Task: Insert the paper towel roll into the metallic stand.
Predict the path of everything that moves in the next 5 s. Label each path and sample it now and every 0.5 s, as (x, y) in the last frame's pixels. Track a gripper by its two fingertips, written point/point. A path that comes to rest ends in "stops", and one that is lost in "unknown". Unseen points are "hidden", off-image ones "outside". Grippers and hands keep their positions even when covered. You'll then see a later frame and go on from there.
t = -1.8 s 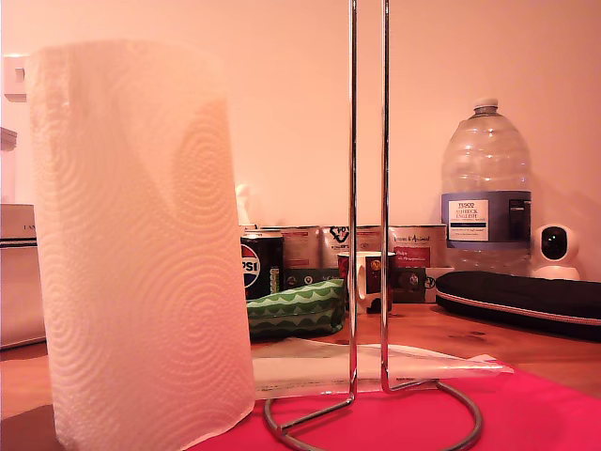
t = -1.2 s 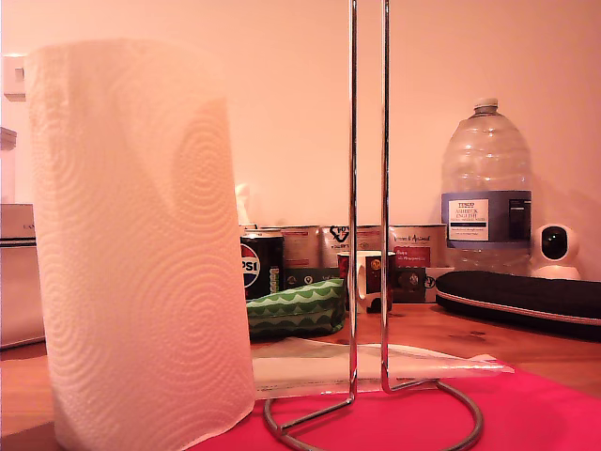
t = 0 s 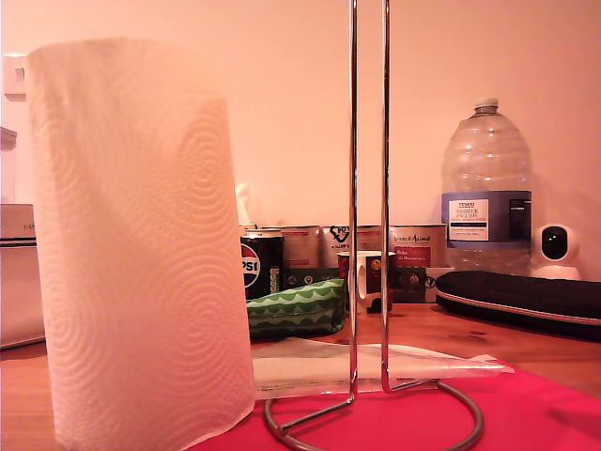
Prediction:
left gripper: outside outside outside (28, 40)/(87, 35) (42, 36)/(102, 33) (63, 60)/(109, 51) (86, 90)/(111, 75) (97, 103)/(113, 86) (102, 105)/(113, 89) (106, 107)/(117, 91) (107, 107)/(118, 92)
right gripper: outside outside outside (599, 104)/(593, 93) (599, 104)/(593, 94) (599, 105)/(593, 94) (599, 105)/(593, 95) (563, 107)/(554, 91) (503, 118)/(490, 97) (429, 221)/(424, 209) (380, 319)/(383, 313)

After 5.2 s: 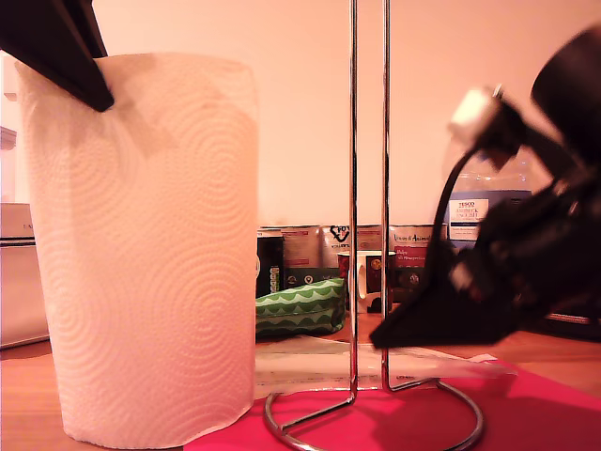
white paper towel roll: (147, 246) (147, 246) (147, 186) (125, 96) hidden hidden hidden (289, 0) (297, 0) stops
metal wire stand: (371, 258) (371, 258) (360, 258) (346, 258) (340, 258) stops
pink zip pouch: (404, 421) (404, 421) (400, 420) (393, 419) (389, 419) stops
clear plastic bag: (312, 366) (312, 366) (305, 367) (296, 367) (292, 367) stops
left gripper: (107, 107)/(118, 92) (108, 107)/(118, 92) (107, 51)/(118, 36) outside outside outside outside outside outside outside outside
right gripper: (373, 342)/(377, 336) (373, 380)/(378, 374) (359, 376)/(365, 371) (347, 377)/(353, 372) (342, 379)/(348, 373) (342, 379)/(347, 374) (341, 380)/(347, 374) (341, 380)/(347, 374) (346, 386)/(352, 380) (365, 376)/(371, 370) (388, 361)/(393, 356)

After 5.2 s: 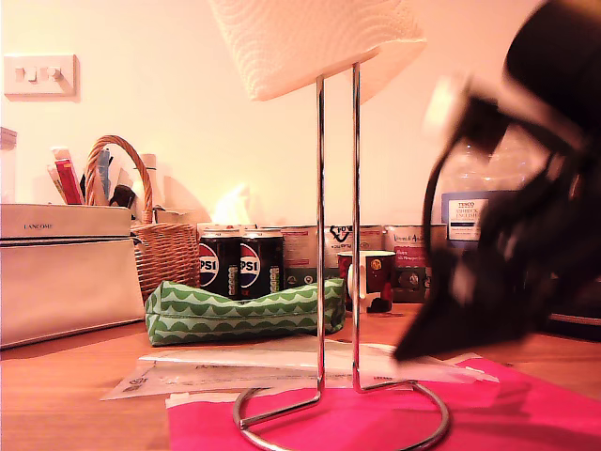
white paper towel roll: (297, 0) (312, 8) (309, 11) (316, 14) (325, 18) (334, 21) (338, 20) (336, 18) (334, 15) stops
metal wire stand: (339, 258) (354, 256) (351, 256) (358, 255) (366, 254) stops
pink zip pouch: (388, 419) (397, 418) (394, 416) (400, 416) (406, 416) stops
right gripper: (394, 356)/(399, 351) (425, 245)/(425, 239) (458, 205)/(455, 198) (474, 156)/(466, 150) (488, 106)/(474, 99) (495, 62)/(475, 55) (444, 82)/(429, 77) (407, 113)/(399, 106) (394, 122)/(388, 115) (391, 123)/(385, 116) (389, 124)/(383, 116)

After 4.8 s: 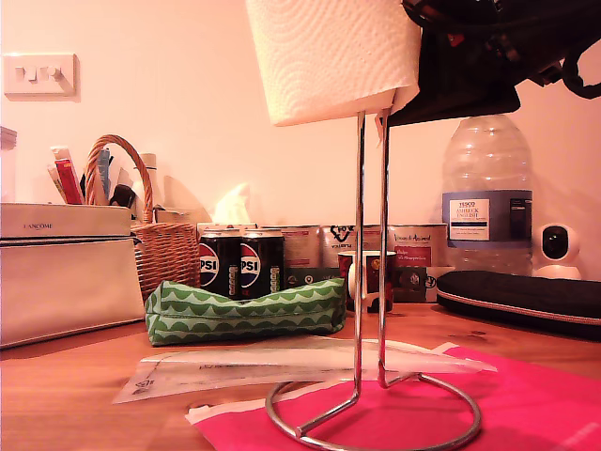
white paper towel roll: (332, 11) (333, 14) (337, 21) (340, 23) (342, 24) (345, 26) (338, 17) (338, 8) (338, 0) (322, 0) (268, 0)
metal wire stand: (371, 255) (371, 255) (377, 254) (377, 253) (378, 253) (378, 253) (364, 243) (360, 241) (357, 240) (355, 240) (352, 241)
clear plastic bag: (294, 365) (294, 365) (300, 365) (300, 365) (301, 365) (301, 365) (293, 359) (289, 358) stops
right gripper: (389, 123)/(383, 116) (390, 126)/(384, 118) (399, 132)/(393, 124) (406, 126)/(399, 118) (414, 120)/(406, 112) (421, 114)/(413, 106) (428, 124)/(420, 117) (439, 140)/(427, 133) (451, 155)/(434, 148) (442, 180)/(427, 173) (400, 277)/(397, 270)

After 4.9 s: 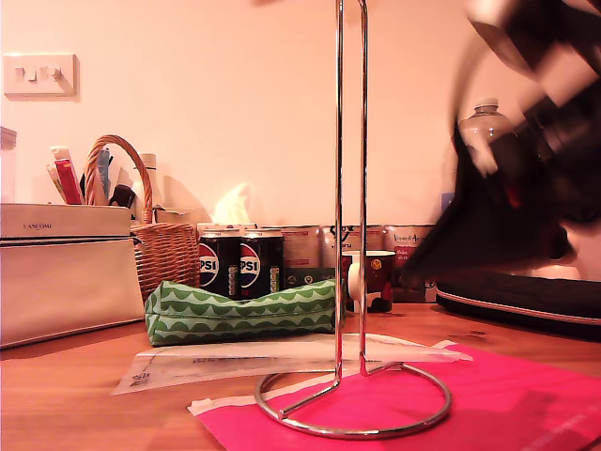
white paper towel roll: (268, 0) hidden hidden hidden hidden hidden hidden (254, 0) (247, 0) (240, 0) (237, 0)
metal wire stand: (352, 241) (352, 241) (354, 240) (357, 238) (359, 237) (383, 238) (398, 230) (392, 222) (406, 218) (413, 199) (414, 185)
pink zip pouch: (411, 412) (411, 412) (412, 412) (414, 412) (415, 412) (429, 411) (442, 409) (445, 409) (452, 409) (468, 408) (474, 408)
clear plastic bag: (285, 358) (285, 358) (285, 357) (286, 357) (287, 356) (294, 358) (299, 356) (299, 351) (299, 350) (306, 337) (306, 332)
right gripper: (408, 281)/(402, 273) (366, 261)/(376, 257) (353, 280)/(370, 277) (348, 310)/(369, 307) (344, 334)/(367, 331) (366, 339)/(383, 335) (384, 332)/(399, 329) (389, 319)/(403, 316) (410, 323)/(421, 317) (428, 285)/(439, 280) (448, 269)/(457, 264)

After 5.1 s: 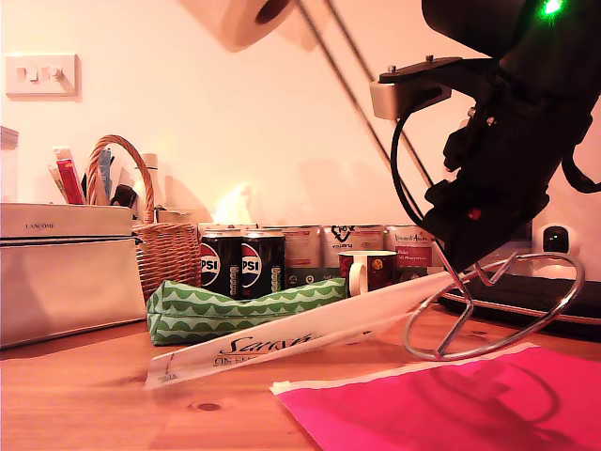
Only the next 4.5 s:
white paper towel roll: (238, 0) (224, 5) (202, 9) (201, 10) (198, 10) (198, 10) (180, 9) (196, 6) (212, 3) (225, 0)
metal wire stand: (413, 183) (413, 196) (439, 241) (443, 240) (453, 191) (425, 179) (443, 148) (410, 125) (376, 101) (349, 83)
clear plastic bag: (305, 333) (305, 362) stops
right gripper: (453, 270)/(461, 264) (481, 250)/(489, 243) (493, 261)/(501, 255) (496, 267)/(504, 261) (502, 227)/(511, 222) (475, 219)/(484, 213) (495, 182)/(504, 180) (449, 159)/(457, 156) (403, 137)/(410, 132) (366, 118)/(373, 113)

